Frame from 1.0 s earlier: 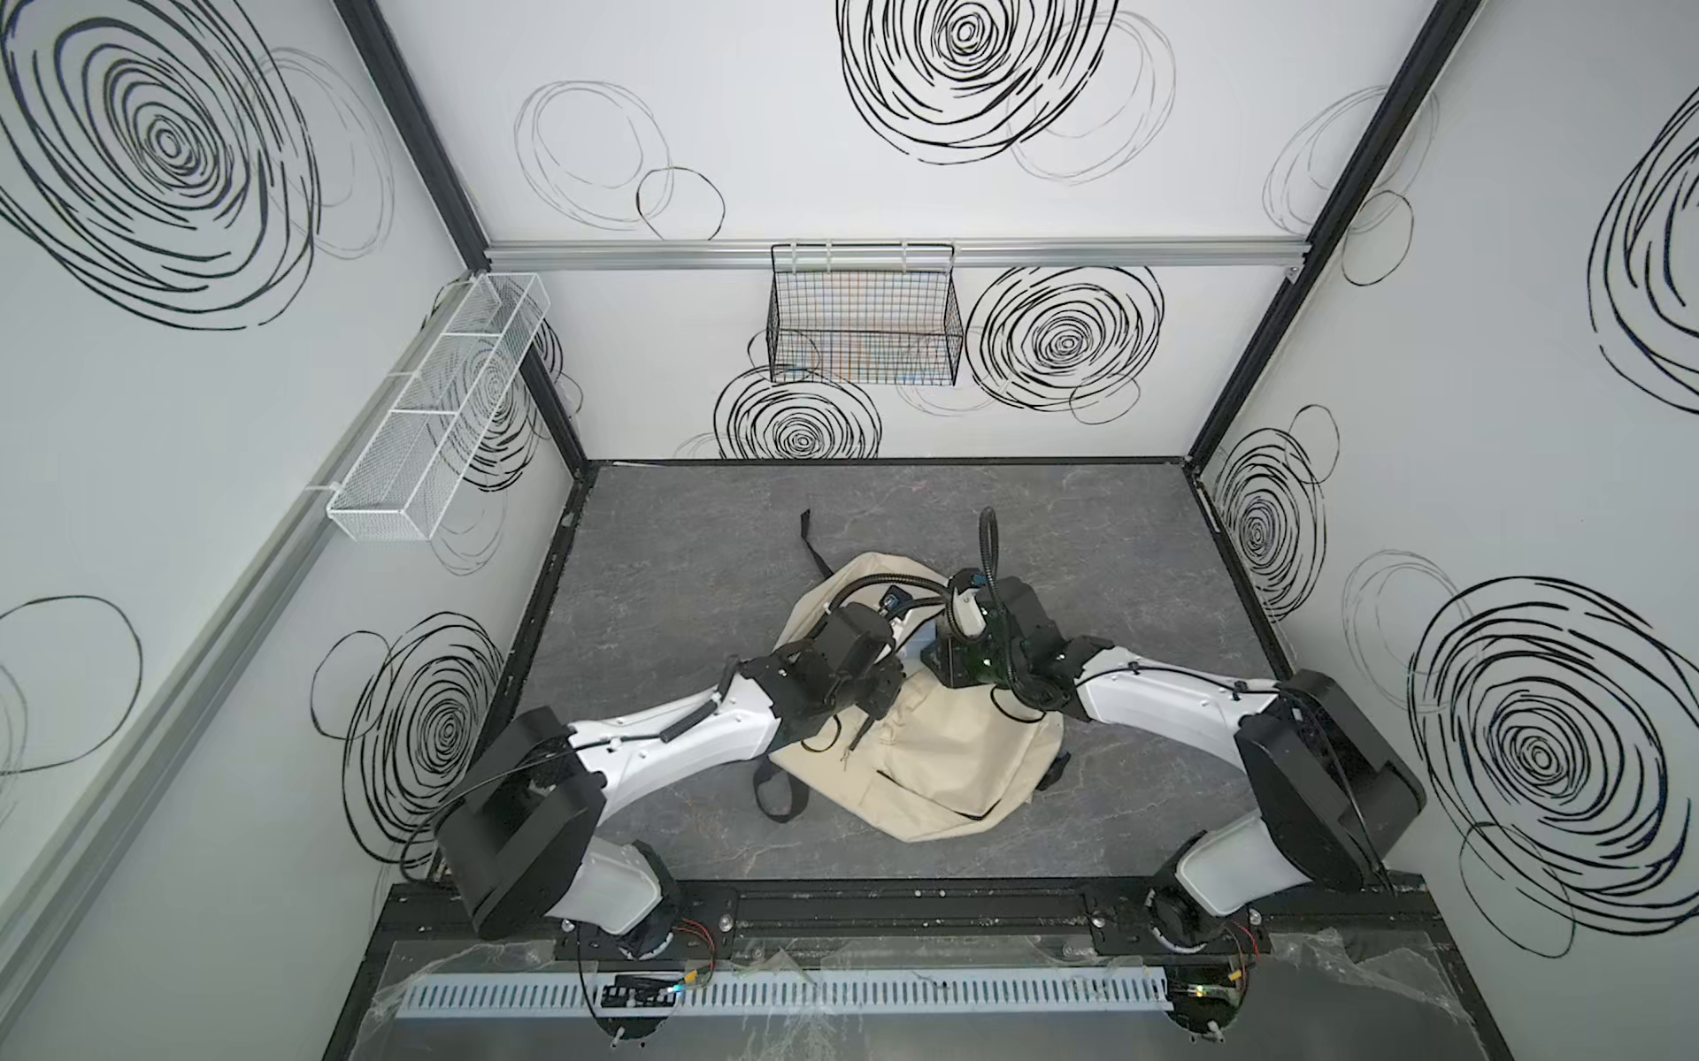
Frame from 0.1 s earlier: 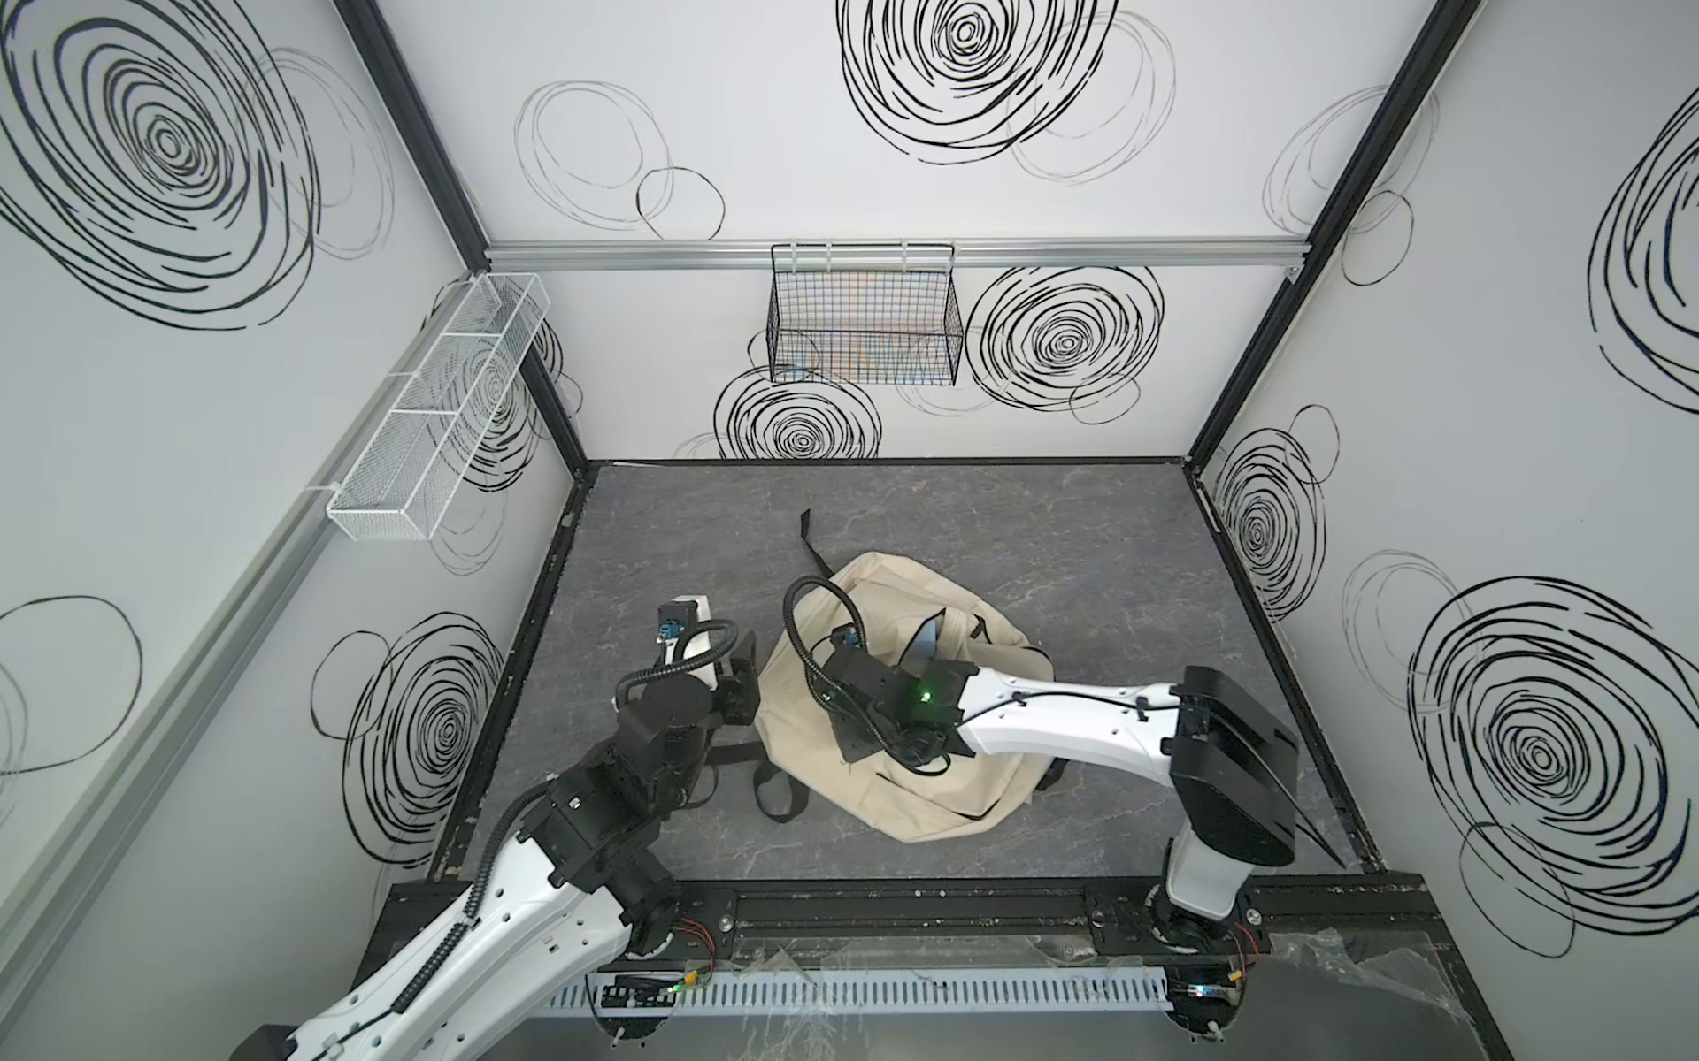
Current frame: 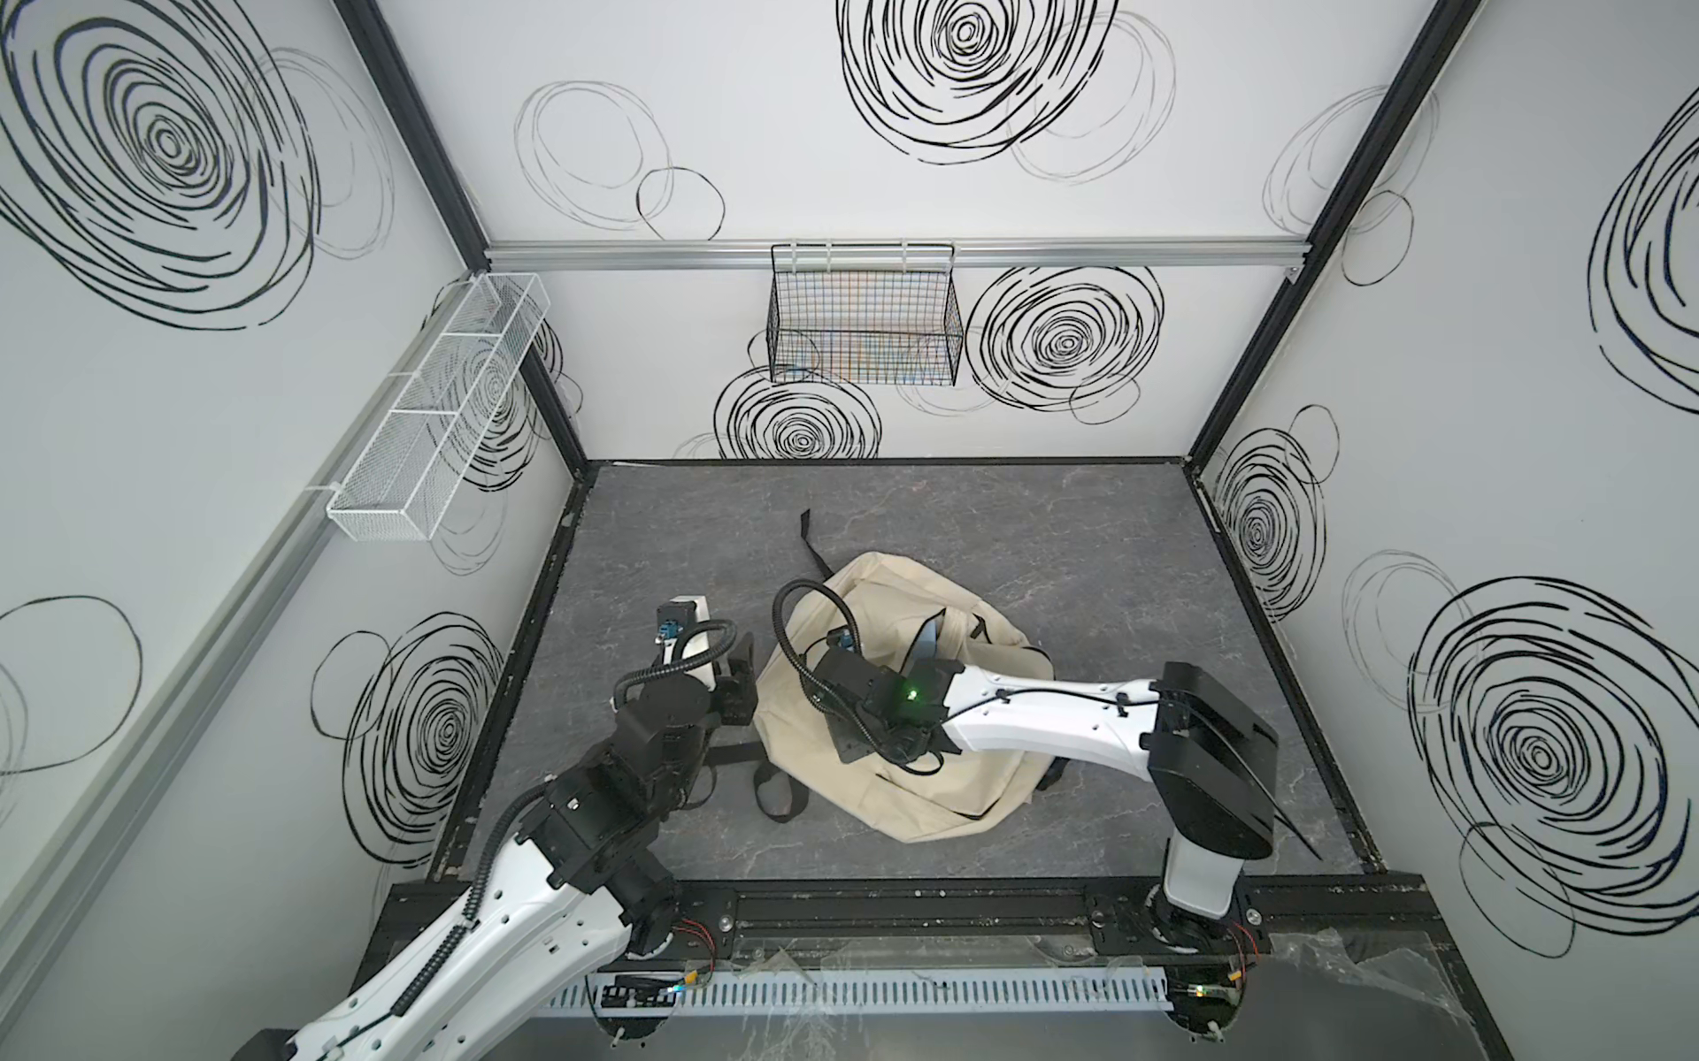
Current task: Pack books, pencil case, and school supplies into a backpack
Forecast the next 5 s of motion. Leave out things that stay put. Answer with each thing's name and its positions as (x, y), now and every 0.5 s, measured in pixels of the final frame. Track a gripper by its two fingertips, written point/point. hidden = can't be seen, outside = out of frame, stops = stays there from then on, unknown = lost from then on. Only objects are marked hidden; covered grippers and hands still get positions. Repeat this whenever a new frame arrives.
robot's left gripper: (707, 637)/(750, 637) (705, 638)/(748, 639) (710, 639)/(753, 641) (717, 640)/(761, 643) (719, 640)/(762, 642) (723, 636)/(767, 639) (759, 639)/(808, 652) (853, 718)/(891, 755) (880, 722)/(891, 733) (874, 720)/(878, 723) (840, 722)/(844, 724)
robot's right gripper: (837, 727)/(868, 714) (836, 746)/(873, 721) (853, 744)/(883, 715) (864, 729)/(874, 721) (871, 733)/(887, 721) (876, 745)/(889, 735) (885, 722)/(888, 720) (899, 721)/(901, 720) (889, 717)/(891, 717) (894, 701)/(895, 702) (930, 665)/(931, 665)

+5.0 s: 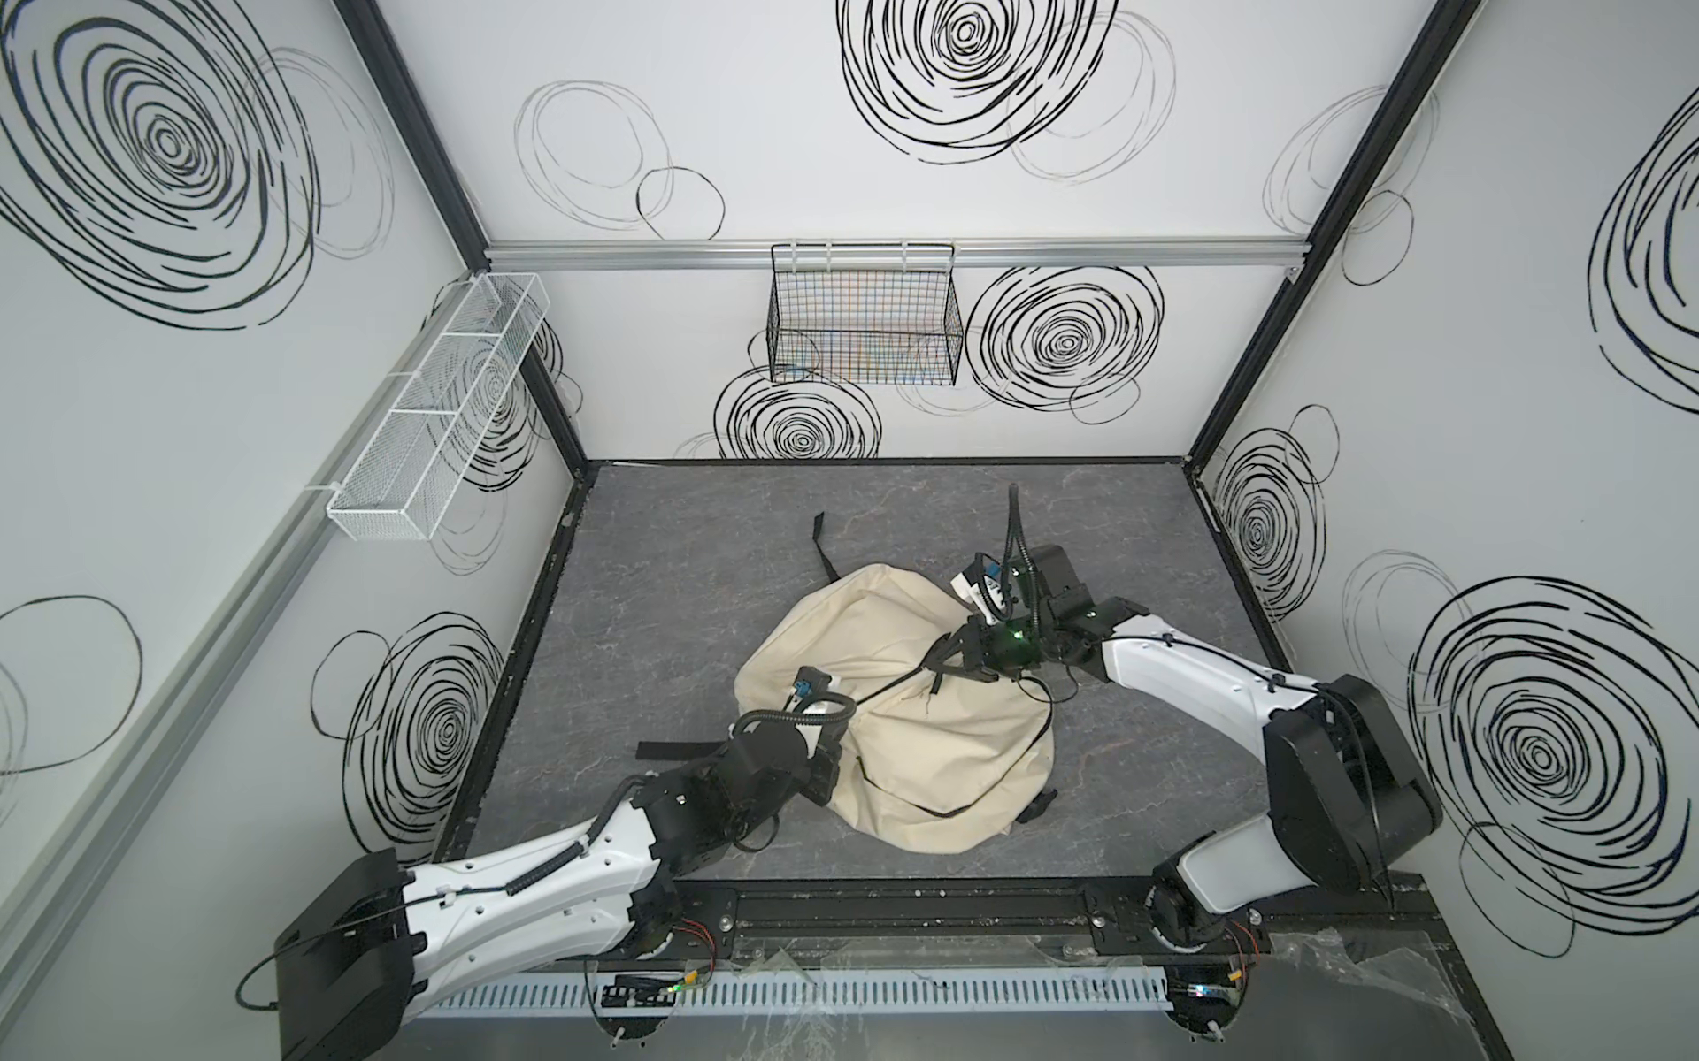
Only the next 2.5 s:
robot's left gripper: (838, 722)/(841, 724) (800, 711)/(804, 712) (776, 701)/(802, 703) (640, 609)/(708, 589) (612, 650)/(677, 633) (670, 623)/(735, 630)
robot's right gripper: (933, 663)/(934, 663) (953, 649)/(954, 650) (957, 645)/(960, 646) (1054, 544)/(1085, 560) (1108, 616)/(1150, 623) (1120, 605)/(1171, 613)

